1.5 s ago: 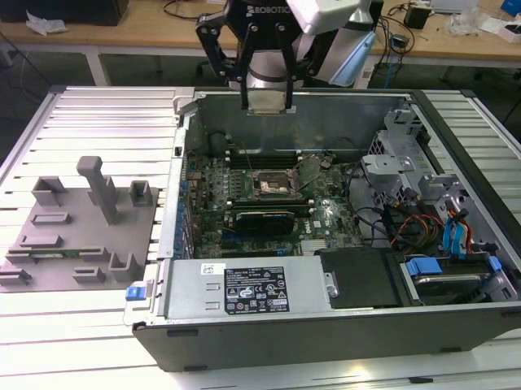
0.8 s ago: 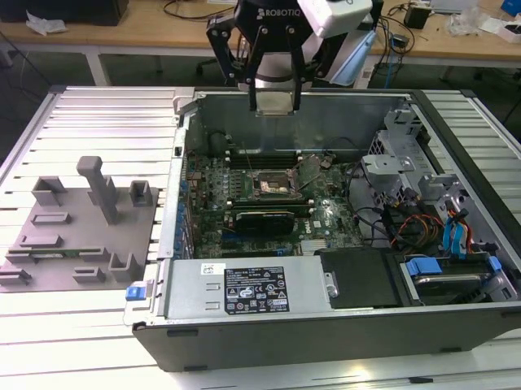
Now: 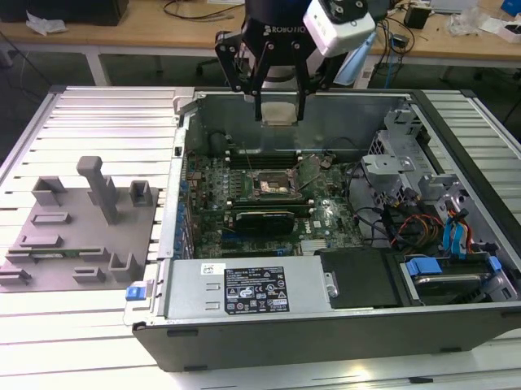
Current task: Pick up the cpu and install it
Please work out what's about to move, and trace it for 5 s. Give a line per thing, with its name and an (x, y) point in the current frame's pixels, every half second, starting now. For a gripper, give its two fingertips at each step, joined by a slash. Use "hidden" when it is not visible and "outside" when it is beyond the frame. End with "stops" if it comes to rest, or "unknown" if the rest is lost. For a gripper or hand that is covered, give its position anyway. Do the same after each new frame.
silver square CPU: (278, 114) (282, 120) (285, 126) (288, 132) (290, 137) (289, 142) (289, 146) (288, 150) (287, 154) (286, 158) (285, 160)
gripper: (296, 119)/(260, 120) (297, 123)/(262, 124) (301, 134)/(267, 135) (304, 137)/(271, 138) (307, 140)/(274, 141) (306, 143)/(275, 144) (304, 148)/(274, 148) (302, 154)/(273, 154) (301, 157)/(272, 158) (300, 163)/(271, 163) (298, 165)/(270, 165)

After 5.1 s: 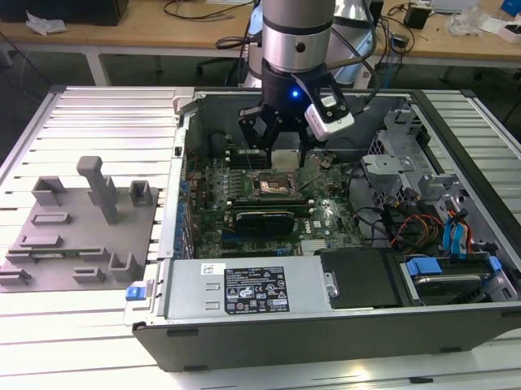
silver square CPU: (285, 161) (284, 162) (282, 163) (281, 164) (279, 166) stops
gripper: (298, 165)/(270, 166) (296, 165)/(269, 166) (294, 166)/(268, 167) (293, 166)/(267, 167) (292, 168)/(266, 169) (290, 170)/(265, 171) stops

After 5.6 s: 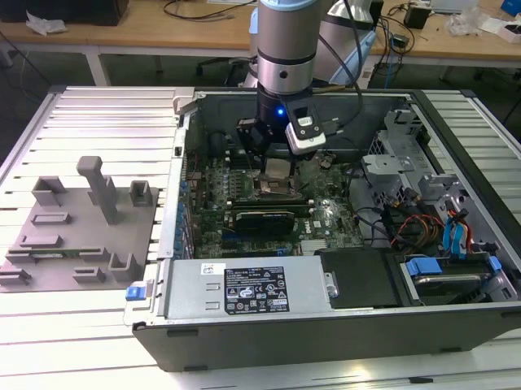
gripper: (290, 174)/(265, 171) (290, 175)/(266, 170) (289, 177)/(266, 170) (289, 179)/(267, 169) (288, 180)/(268, 169) (287, 181)/(268, 169) (286, 182)/(269, 169) (284, 184)/(270, 169) (282, 185)/(271, 169) stops

